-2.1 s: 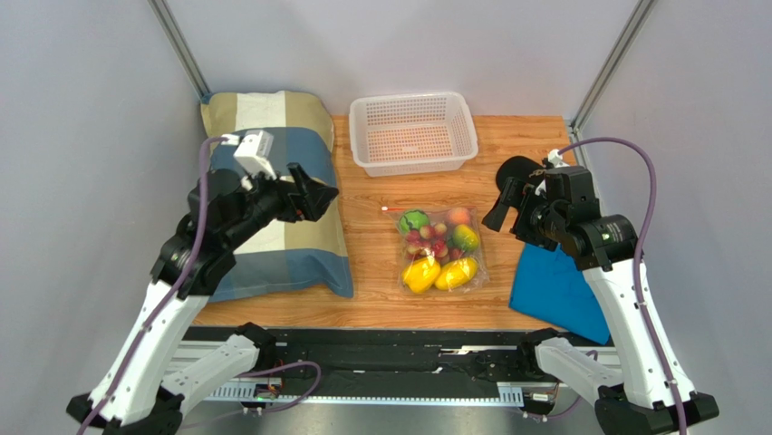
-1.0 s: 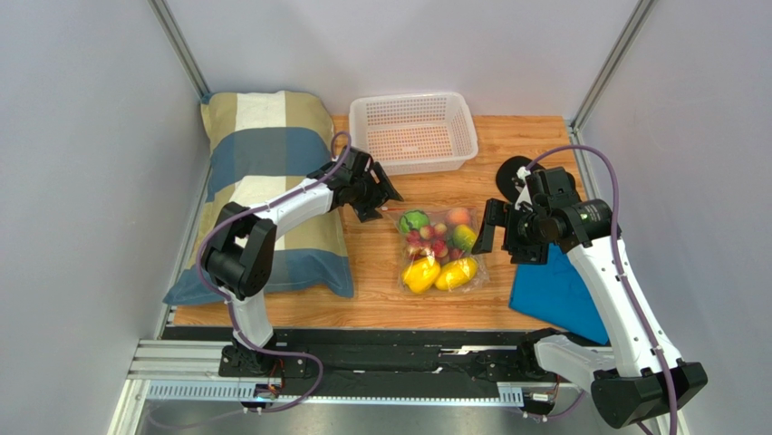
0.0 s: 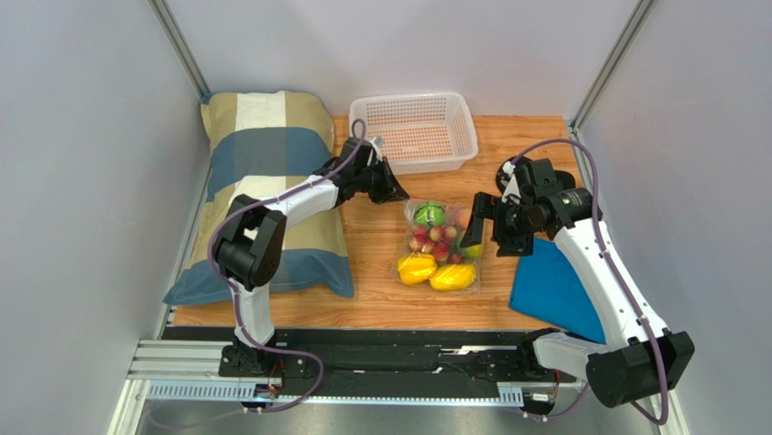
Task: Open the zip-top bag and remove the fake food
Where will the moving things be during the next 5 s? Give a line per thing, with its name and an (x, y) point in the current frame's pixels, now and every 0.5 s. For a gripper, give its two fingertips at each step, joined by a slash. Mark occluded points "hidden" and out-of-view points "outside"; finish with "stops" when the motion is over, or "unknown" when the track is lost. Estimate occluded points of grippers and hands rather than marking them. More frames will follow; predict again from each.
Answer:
green toy watermelon: (429, 216) (437, 212) (440, 216) (442, 222) (442, 223) (441, 224) (440, 226) (440, 228) (442, 230) (443, 230) (439, 235)
orange toy peach: (467, 219) (467, 213) (472, 219) (476, 228) (476, 228) (476, 228) (475, 228) (477, 231) (479, 235) (480, 236) (477, 253)
bunch of red toy lychees with leaf: (434, 243) (431, 241) (427, 242) (424, 245) (425, 247) (425, 248) stops
yellow toy bell pepper: (416, 268) (411, 263) (401, 255) (394, 252) (393, 254) (393, 256) (392, 258) (392, 258) (393, 255) (393, 254) (391, 247)
long yellow toy fruit: (452, 277) (445, 272) (436, 268) (431, 266) (431, 266) (431, 266) (431, 266) (431, 268) (433, 269) (433, 269) (427, 273)
yellow-green toy mango: (469, 246) (463, 241) (461, 243) (461, 247) (461, 248) (461, 248) (461, 249) (461, 251) (462, 254) (462, 255) (456, 267)
robot's left gripper: (408, 197)/(408, 197) (417, 186)/(417, 186) (422, 189)/(422, 189) (423, 201)/(423, 201) (424, 204)/(424, 204) (422, 205)/(422, 205) (423, 210)/(423, 210) (419, 209)/(419, 209) (418, 208)/(418, 208) (424, 210)/(428, 218) (411, 199)/(422, 217)
robot's right gripper: (462, 244)/(496, 252) (435, 186)/(456, 188) (428, 183)/(441, 167) (425, 193)/(430, 176) (423, 192)/(424, 181) (422, 187)/(422, 187) (421, 198)/(420, 186) (421, 198)/(421, 198) (430, 206)/(430, 206) stops

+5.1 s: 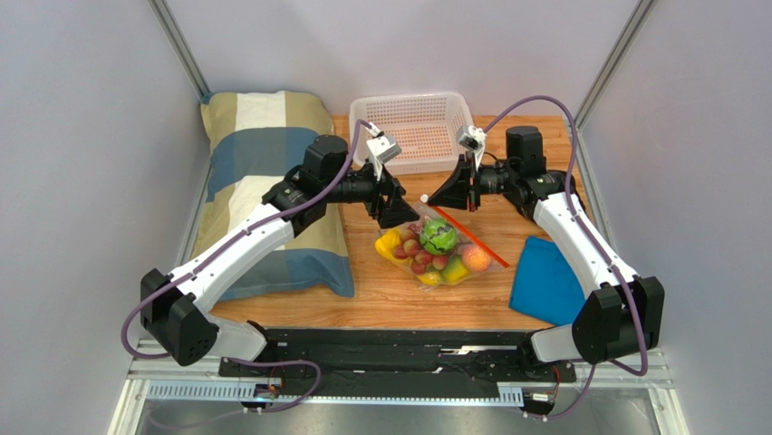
clear zip-top bag with orange zipper: (439, 248) (435, 247) (430, 246) (425, 247) (420, 250) (417, 254) (420, 256) (419, 257) (432, 249) (448, 244) (439, 252)
orange toy peach: (476, 257) (473, 249) (470, 242) (465, 242) (461, 243) (458, 246) (462, 256) (460, 258) (466, 257) (467, 265) (440, 279)
bunch of red toy lychees with leaf: (419, 252) (416, 252) (413, 252) (410, 253) (409, 256) (408, 259) (407, 261) (405, 263) (415, 255) (433, 249) (441, 259)
yellow toy bell pepper: (391, 246) (387, 250) (383, 254) (379, 257) (377, 262) (375, 265) (374, 260) (374, 262) (396, 249) (425, 229) hidden
long yellow toy fruit: (426, 274) (424, 274) (422, 274) (418, 275) (415, 277) (412, 280) (410, 283) (410, 285) (419, 275) (430, 260) (427, 255)
yellow-green toy mango: (455, 270) (453, 266) (450, 261) (446, 261) (443, 263) (441, 265) (441, 273) (440, 274) (445, 269) (445, 265) (431, 271)
robot's left gripper: (406, 194)/(420, 216) (418, 207)/(429, 225) (425, 217)/(425, 217) (423, 218)/(423, 218) (420, 215)/(420, 215) (416, 218)/(416, 218) (424, 220)/(428, 229) (422, 220)/(422, 220) (411, 206)/(416, 211) (427, 196)/(451, 216) (434, 202)/(461, 218)
robot's right gripper: (428, 201)/(428, 201) (428, 201)/(428, 201) (426, 202)/(427, 195) (413, 209)/(415, 195) (413, 200)/(413, 200) (422, 214)/(423, 214) (422, 212)/(422, 211) (422, 210)/(422, 209) (427, 206)/(428, 206) (442, 185)/(443, 185) (446, 194)/(447, 195)

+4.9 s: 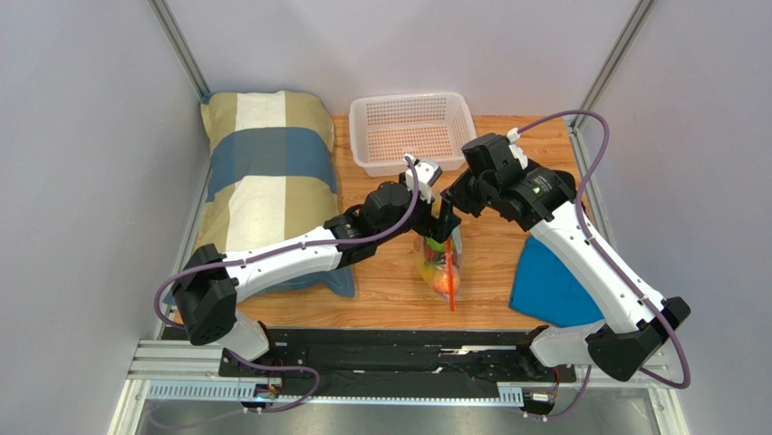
clear zip-top bag with orange zipper: (440, 253) (432, 246) (426, 256) (426, 265) (426, 266) (424, 265) (422, 268) (422, 268) (423, 267) (422, 258) (417, 241)
green toy watermelon: (437, 237) (426, 239) (421, 255) (422, 259) (421, 259) (419, 253) (419, 255) (419, 255) (419, 252) (420, 245) (417, 230)
orange toy peach: (446, 281) (410, 274) (385, 271) (384, 280) (385, 284) (384, 283) (382, 288) (382, 289) (383, 287) (388, 280) (400, 266)
bunch of red toy lychees with leaf: (443, 259) (436, 258) (438, 267) (434, 281) (434, 281) (434, 278) (433, 280) (433, 279) (433, 278) (430, 272) (423, 259)
yellow toy bell pepper: hidden (462, 221) (470, 249) (470, 262) (465, 261) (463, 257) (462, 260) (462, 260) (461, 258) (456, 253) (445, 245)
long yellow toy fruit: (427, 255) hidden hidden hidden (444, 287) (446, 284) (443, 289) (443, 289) (443, 287) (444, 284) hidden
yellow-green toy mango: (431, 271) hidden hidden hidden hidden hidden hidden hidden hidden hidden (397, 280)
robot's left gripper: (433, 202)/(460, 218) (443, 212)/(443, 212) (442, 242)/(442, 242) (443, 241)/(443, 241) (432, 227)/(442, 242) (433, 227)/(433, 227) (433, 212)/(437, 219) (438, 218)/(439, 220) (437, 216)/(437, 216) (416, 239)/(416, 239) (388, 271)/(388, 271)
robot's right gripper: (445, 195)/(446, 195) (448, 193)/(475, 208) (448, 214)/(463, 205) (440, 226)/(447, 216) (438, 216)/(438, 216) (436, 215)/(436, 215) (433, 223)/(433, 223) (433, 222)/(433, 222) (435, 218)/(435, 218) (444, 206)/(444, 206) (435, 185)/(435, 185)

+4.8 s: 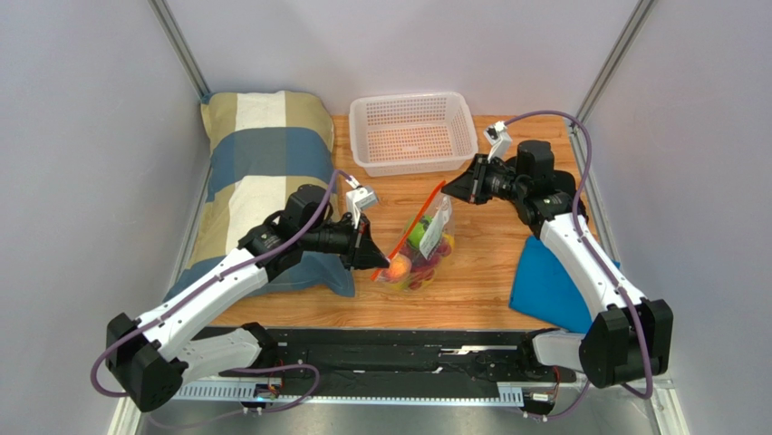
clear zip-top bag with orange zipper: (419, 243) (413, 236) (414, 235) (416, 237) (415, 239) (415, 240) (409, 246) (402, 253) (399, 255) (397, 249) (390, 243)
green toy watermelon: (422, 233) (405, 224) (408, 223) (411, 224) (411, 225) (414, 225) (412, 231) (411, 236) (410, 238) (412, 232) (405, 225)
orange toy peach: (397, 268) (408, 262) (412, 261) (414, 265) (413, 269) (415, 272) (413, 275) (411, 277) (410, 275) (416, 268) (414, 259)
bunch of red toy lychees with leaf: (425, 263) (421, 251) (422, 251) (417, 249) (415, 249) (414, 251) (402, 247) (390, 243) (385, 239) (384, 236) (378, 233)
yellow toy bell pepper: (445, 245) hidden hidden hidden hidden hidden hidden (378, 222) (378, 221) (374, 218) (364, 216)
yellow-green toy mango: (397, 281) (398, 277) (400, 275) (402, 275) (402, 276) (402, 276) (395, 276) (388, 277) (384, 276) (390, 273) (388, 267)
robot's left gripper: (389, 264)/(389, 264) (403, 267)/(403, 267) (414, 263)/(414, 263) (397, 230)/(418, 238) (394, 207)/(419, 208) (408, 215)/(408, 215) (405, 217)/(405, 217) (420, 222)/(420, 222) (421, 220)/(421, 220) (420, 216)/(420, 216) (411, 212)/(411, 212)
robot's right gripper: (444, 188)/(444, 188) (430, 180)/(448, 186) (429, 224)/(454, 233) (430, 226)/(430, 226) (425, 230)/(425, 230) (431, 235)/(431, 235) (446, 228)/(459, 228) (426, 253)/(436, 253) (404, 240)/(431, 243) (402, 238)/(428, 240) (396, 227)/(423, 227)

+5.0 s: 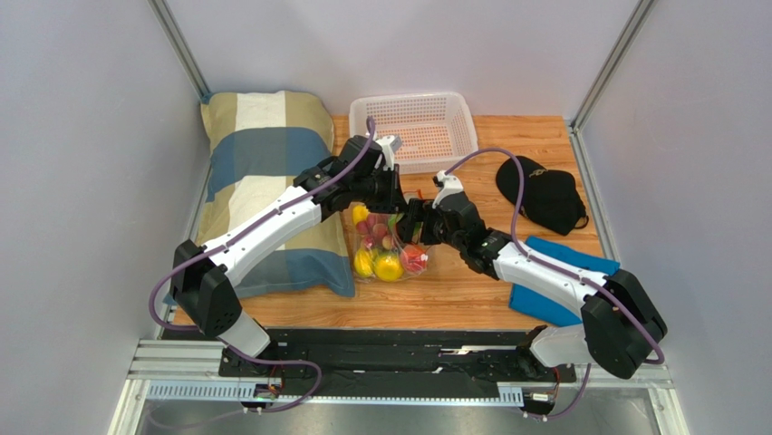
green toy watermelon: (404, 224) (396, 222) (412, 226) (420, 125) (437, 146) (437, 144) (441, 130) (439, 125) stops
orange toy peach: (414, 258) (413, 248) (399, 258) (409, 260) (405, 263) (407, 262) (407, 263) (404, 265) (403, 266) (394, 271) (394, 266)
yellow toy bell pepper: (363, 216) (348, 222) (368, 216) (367, 218) (367, 218) (366, 217) (365, 217) (365, 217) (365, 218) hidden hidden
yellow-green toy mango: (387, 266) (388, 262) (374, 265) (383, 269) (378, 269) (380, 269) (381, 269) (376, 269) (376, 270) (368, 268) (367, 266)
robot's left gripper: (411, 211)/(411, 211) (413, 223)/(413, 223) (395, 204)/(395, 204) (394, 214)/(394, 214) (401, 213)/(401, 213) (404, 211)/(404, 211) (403, 211)/(403, 211) (403, 212)/(403, 212) (403, 214)/(403, 214) (403, 216)/(403, 216) (406, 220)/(406, 220)
robot's right gripper: (395, 226)/(422, 225) (392, 223)/(409, 219) (411, 237)/(428, 231) (416, 129)/(436, 130) (432, 151)/(450, 151) (430, 172)/(455, 171) (401, 241)/(409, 239) (401, 257)/(417, 252) (405, 244)/(413, 243) (395, 270)/(412, 264) (394, 269)/(398, 268)

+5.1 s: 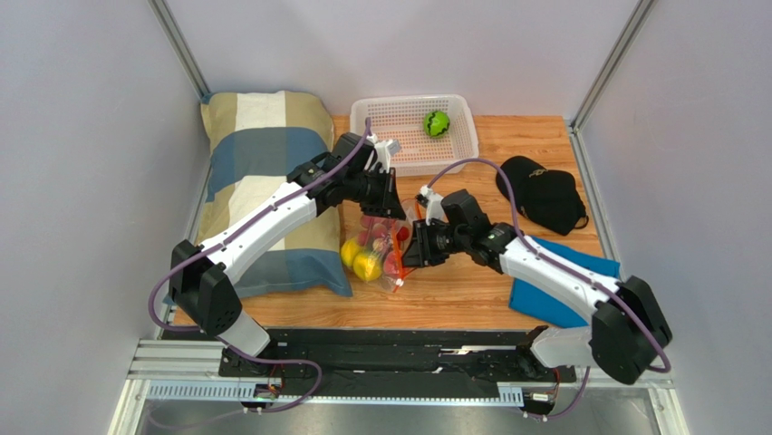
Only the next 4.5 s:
clear zip-top bag with orange zipper: (380, 248) (386, 249) (388, 249) (389, 248) (390, 246) (388, 247) (382, 247) (391, 253) (400, 248) (409, 235)
orange toy peach: (396, 264) (416, 196) (427, 150) (416, 151) (394, 139) (380, 131) stops
bunch of red toy lychees with leaf: (382, 235) (386, 236) (387, 237) (386, 236) (384, 234) (383, 235) (382, 239) (397, 241) (408, 244) (411, 250)
yellow toy bell pepper: hidden hidden hidden hidden (373, 218) (371, 219) (365, 221) (374, 237) (390, 236) (412, 218)
long yellow toy fruit: (352, 253) (356, 257) (357, 257) (358, 258) (358, 259) (358, 259) (356, 258) (363, 256) (375, 254) (387, 252)
yellow-green toy mango: (368, 265) (373, 270) (374, 271) (375, 271) (378, 270) (379, 271) (385, 274) (392, 274) hidden hidden
robot's left gripper: (405, 217)/(405, 217) (395, 220)/(395, 220) (398, 220)/(398, 220) (402, 218)/(402, 218) (407, 213)/(407, 213) (410, 217)/(410, 217) (417, 226)/(417, 226) (416, 230)/(416, 230) (407, 235)/(407, 235) (392, 221)/(392, 221)
robot's right gripper: (400, 264)/(405, 263) (423, 216)/(430, 215) (434, 141)/(442, 142) (435, 159)/(461, 160) (416, 229)/(424, 227) (401, 251)/(412, 249) (394, 264)/(407, 262) (415, 261)/(415, 260) (414, 244)/(414, 244) (434, 265)/(434, 265)

